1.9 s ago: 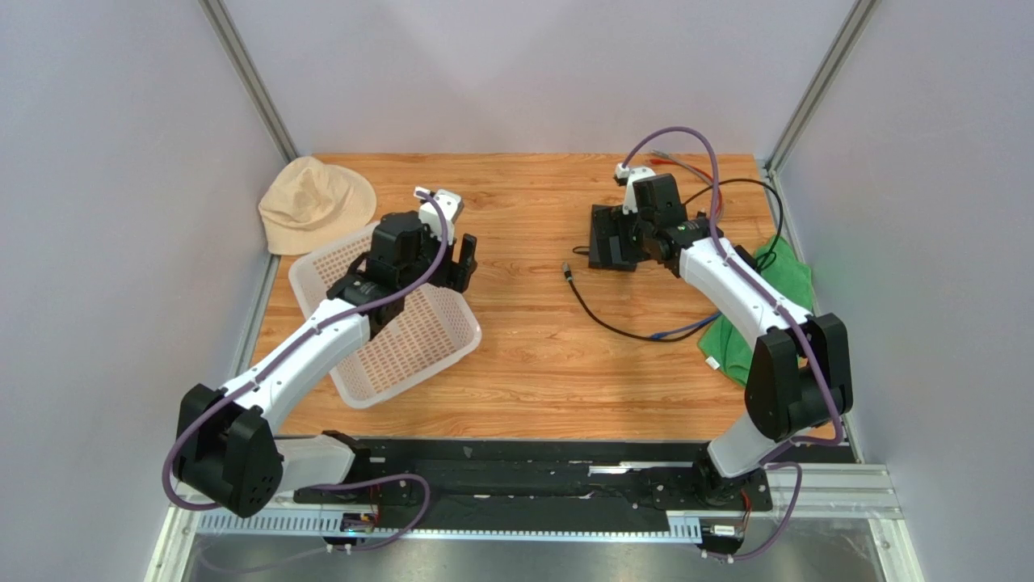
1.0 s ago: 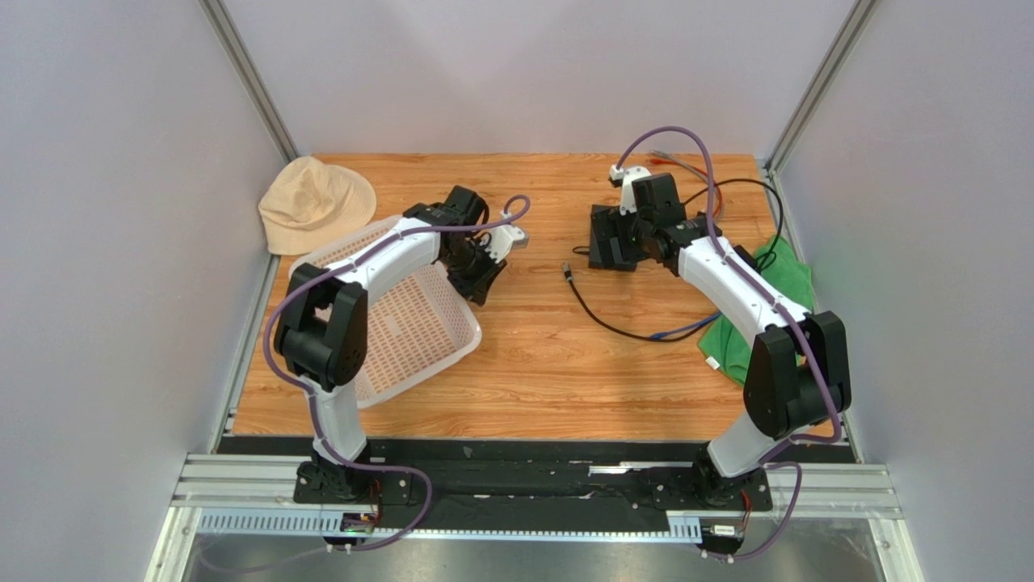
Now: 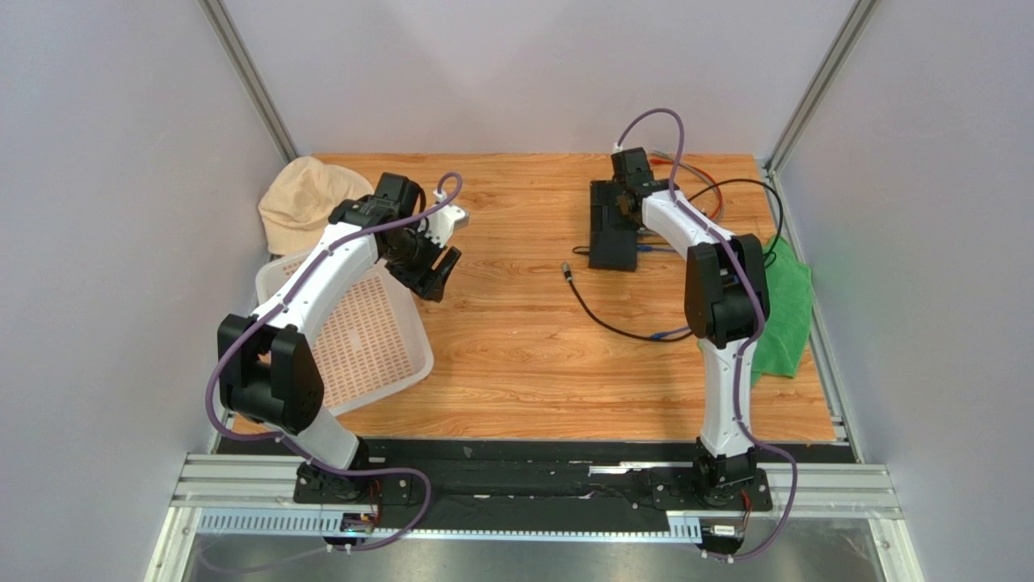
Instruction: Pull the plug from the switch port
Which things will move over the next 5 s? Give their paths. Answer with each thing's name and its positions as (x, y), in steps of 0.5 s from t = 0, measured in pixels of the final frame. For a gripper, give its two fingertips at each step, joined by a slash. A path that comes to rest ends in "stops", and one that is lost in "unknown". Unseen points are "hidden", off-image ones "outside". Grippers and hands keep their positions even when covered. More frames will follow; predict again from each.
white perforated basket: (344, 328) (344, 328) (344, 328) (344, 328) (344, 328) (337, 329) (299, 335) (292, 335) stops
black network switch: (614, 238) (612, 238) (604, 241) (574, 250) (549, 261) (536, 275) stops
black ethernet cable: (687, 268) (687, 268) (680, 270) (661, 276) (637, 284) (624, 293) stops
red ethernet cable: (690, 197) (690, 197) (685, 199) (663, 205) (633, 213) (613, 220) stops
blue ethernet cable: (698, 293) (698, 293) (693, 294) (673, 301) (650, 312) (637, 323) stops
grey ethernet cable: (690, 199) (690, 199) (685, 200) (665, 207) (636, 215) (617, 223) stops
robot's left gripper: (419, 282)/(440, 298) (420, 284)/(441, 300) (421, 286)/(442, 301) (422, 287)/(442, 302) (423, 290)/(443, 305) (436, 309)/(451, 322) (380, 348)/(390, 367) (441, 257)/(468, 265) (480, 277)/(489, 297) (497, 278)/(500, 297) (503, 281)/(503, 299)
robot's right gripper: (600, 227)/(640, 227) (594, 231)/(633, 233) (585, 239)/(622, 241) (559, 253)/(592, 250) (537, 270)/(567, 262) (527, 290)/(560, 276) (536, 271)/(572, 255) (540, 239)/(569, 225) (545, 250)/(548, 249) (541, 273)/(541, 273) (538, 278)/(538, 278)

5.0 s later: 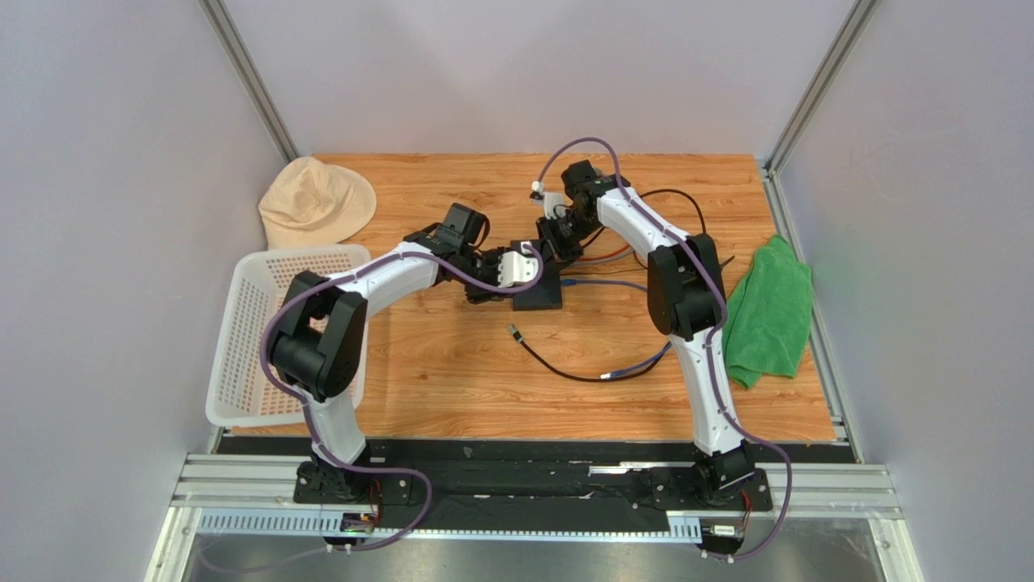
black network switch: (536, 275) (536, 275) (536, 275) (536, 275) (536, 275) (537, 277) (538, 279) (539, 283) (541, 291) stops
robot's left gripper: (503, 282)/(503, 300) (508, 290)/(506, 307) (508, 289)/(506, 304) (510, 292)/(507, 302) (509, 295)/(509, 300) (510, 299)/(510, 300) (512, 305)/(512, 306) (513, 307)/(513, 307) (523, 321)/(524, 321) stops
robot's right gripper: (538, 278)/(538, 278) (538, 278)/(538, 278) (538, 279)/(538, 279) (537, 280)/(537, 280) (537, 282)/(537, 282) (536, 285)/(536, 285) (538, 289)/(538, 289) (540, 291)/(540, 291) (546, 300)/(546, 300) stops

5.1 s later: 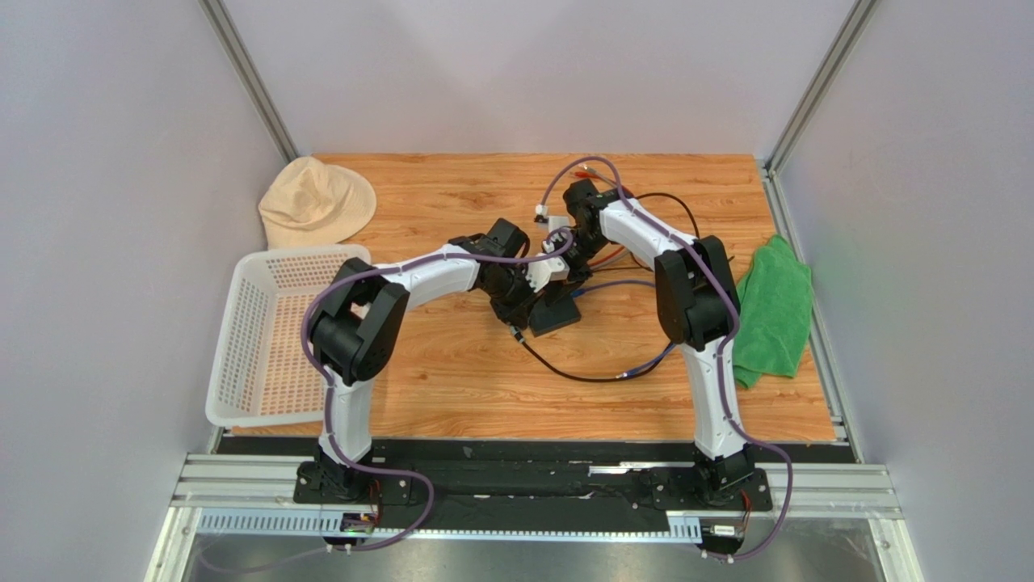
black network switch: (541, 296) (540, 297) (536, 299) (519, 294) (514, 293) stops
black ethernet cable: (620, 296) (619, 299) (609, 300) (591, 299) (586, 299) (587, 303) stops
red ethernet cable: (604, 225) (603, 225) (589, 223) (577, 221) (575, 220) (581, 227) (592, 240) stops
blue ethernet cable: (645, 323) (645, 323) (636, 317) (615, 311) (609, 310) (601, 326) (588, 355) stops
grey ethernet cable: (609, 228) (608, 228) (594, 227) (582, 224) (580, 223) (585, 229) (593, 242) stops
robot's left gripper: (525, 327)/(526, 327) (514, 332)/(514, 332) (479, 312)/(479, 312) (453, 252)/(464, 262) (470, 294)/(470, 294) (478, 294)/(478, 294) (477, 298)/(481, 299) (469, 245)/(484, 246) (486, 281)/(488, 281) (492, 300)/(493, 300) (497, 311)/(501, 311)
robot's right gripper: (549, 304)/(549, 304) (548, 305)/(548, 305) (544, 307)/(544, 307) (545, 291)/(555, 288) (558, 295)/(559, 294) (539, 325)/(540, 324) (536, 334)/(538, 332) (548, 212)/(572, 199) (526, 245)/(541, 243) (536, 264)/(549, 266) (542, 267)/(553, 270)

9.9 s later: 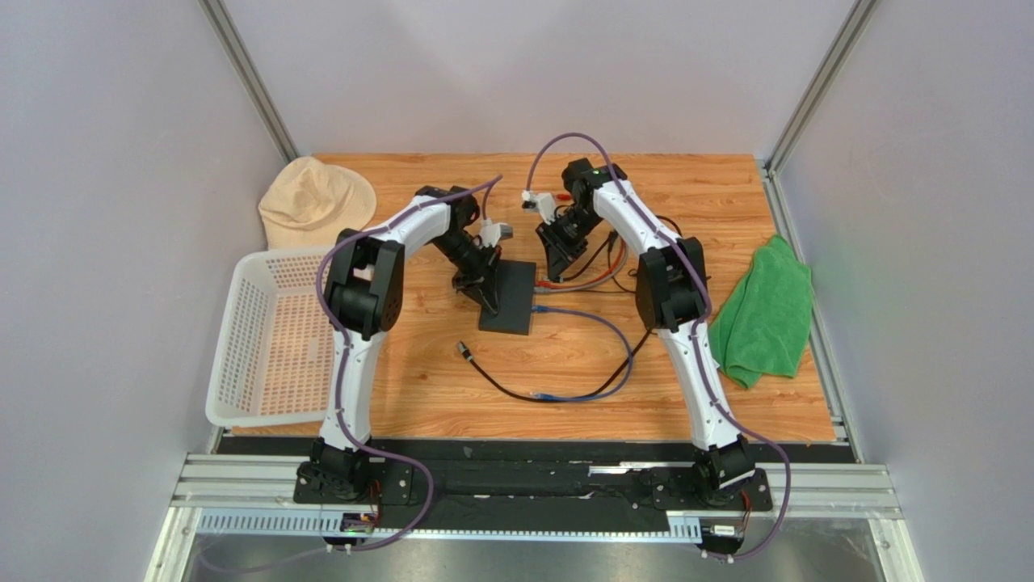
black ethernet cable: (588, 310) (594, 309) (601, 315) (604, 297) (601, 294) stops
blue ethernet cable: (590, 354) (590, 354) (583, 352) (577, 348) (577, 348) (577, 348) (577, 348) (577, 348) (577, 348) (577, 348) (548, 370)
robot's left gripper: (497, 313)/(497, 313) (497, 313)/(497, 313) (497, 313)/(497, 313) (497, 313)/(497, 313) (500, 316)/(500, 316) (473, 290)/(481, 293) (464, 294)/(473, 295) (477, 307)/(485, 306) (477, 305)/(484, 304) (480, 301)/(485, 300) (458, 275)/(467, 277)
robot's right gripper: (554, 278)/(555, 277) (579, 272)/(580, 270) (674, 209)/(676, 208) (672, 188)/(691, 181) (652, 186)/(683, 176) (574, 213)/(596, 207) (541, 295)/(562, 286) (540, 306)/(558, 293) (531, 278)/(550, 260) (534, 304)/(552, 289) (524, 302)/(544, 286)

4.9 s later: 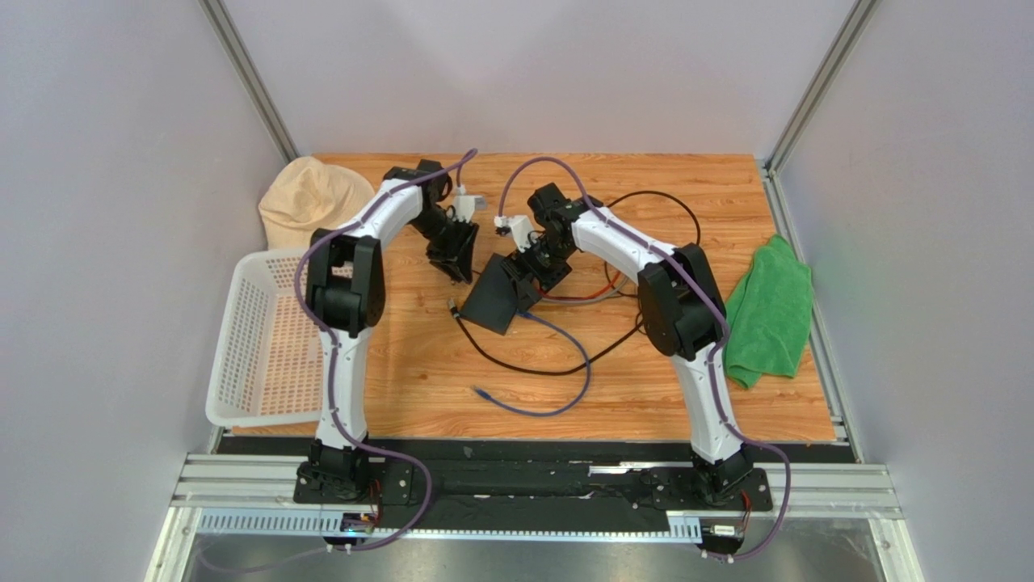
red ethernet cable: (586, 255) (588, 255) (588, 255) (588, 255) (588, 255) (588, 255) (588, 255) (588, 256) (591, 258) (602, 259) (651, 213)
robot's left gripper: (462, 281)/(470, 282) (476, 303)/(476, 303) (483, 317)/(483, 317) stops
robot's right gripper: (523, 309)/(542, 292) (544, 273)/(563, 267) (533, 285)/(547, 284) (529, 289)/(539, 290) (530, 290)/(537, 290) (531, 292)/(536, 291) (532, 292)/(535, 292) (533, 293)/(536, 292) (540, 297)/(542, 297) (552, 294)/(553, 293) (628, 220)/(629, 220)

